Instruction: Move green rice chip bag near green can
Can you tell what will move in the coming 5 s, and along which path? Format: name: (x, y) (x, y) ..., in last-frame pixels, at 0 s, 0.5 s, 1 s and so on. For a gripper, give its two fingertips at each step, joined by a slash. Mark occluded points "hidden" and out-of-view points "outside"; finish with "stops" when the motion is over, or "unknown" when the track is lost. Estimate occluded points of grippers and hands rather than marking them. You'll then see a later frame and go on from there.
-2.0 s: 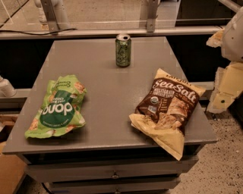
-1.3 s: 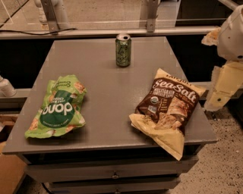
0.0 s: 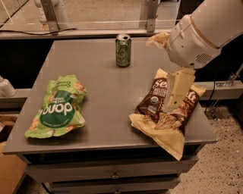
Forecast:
green rice chip bag: (59, 108) (59, 108) (59, 108) (59, 108) (58, 106) (56, 103) (55, 100) (48, 107) (51, 108) (66, 102) (81, 96)
robot gripper: (147, 43)/(166, 110) (127, 48)/(144, 113) (105, 55)/(120, 117) (87, 61)/(100, 120) (76, 66)/(88, 122) (68, 72)/(79, 123) (61, 78)/(70, 124) (62, 90)/(66, 113) (65, 92)/(69, 109) (78, 85)/(81, 101) (91, 78)/(93, 93)

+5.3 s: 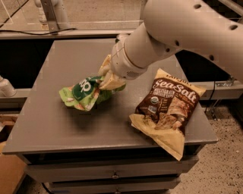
green rice chip bag: (90, 92) (98, 88) (112, 80) (118, 75) (124, 70) (126, 67) (125, 66) (122, 65) (119, 65) stops
green soda can: (123, 51) (123, 51) (123, 51) (123, 51) (123, 51) (123, 50) (121, 49) (118, 48) (116, 47) stops
robot gripper: (99, 74)/(101, 88) (106, 70)/(108, 84) (120, 63)/(122, 76) (126, 58)/(128, 70) (131, 54)/(133, 66) (133, 52)/(136, 63) (133, 50)/(135, 61) (129, 50)/(131, 61) (126, 50)/(129, 61) (125, 50)/(129, 64) (124, 45)/(130, 71)

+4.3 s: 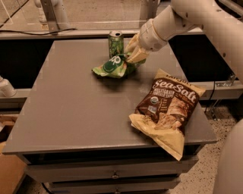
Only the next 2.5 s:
robot gripper: (125, 51)/(128, 61) (124, 47)/(130, 68) (123, 43)/(131, 75) (124, 39)/(134, 81) (136, 33)/(143, 80) (146, 28)/(151, 77)

